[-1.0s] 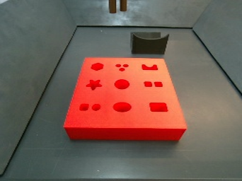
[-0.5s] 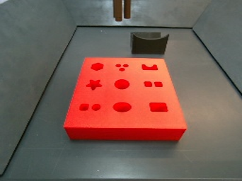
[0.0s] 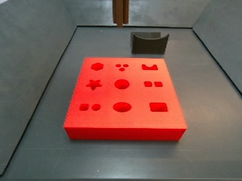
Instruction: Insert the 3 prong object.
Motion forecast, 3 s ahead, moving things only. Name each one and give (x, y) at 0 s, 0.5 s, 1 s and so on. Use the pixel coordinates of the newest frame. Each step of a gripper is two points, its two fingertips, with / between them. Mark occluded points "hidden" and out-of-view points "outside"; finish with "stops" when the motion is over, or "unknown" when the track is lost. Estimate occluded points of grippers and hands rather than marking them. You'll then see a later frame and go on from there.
brown three-prong peg: (121, 2) (118, 14) (125, 26) (128, 36) (128, 42) (126, 46) (125, 50)
gripper: outside (128, 4)/(111, 6) (133, 18)/(118, 21) (140, 28)/(126, 32) (129, 39)/(115, 42) (128, 42)/(115, 46) (132, 44)/(120, 48)

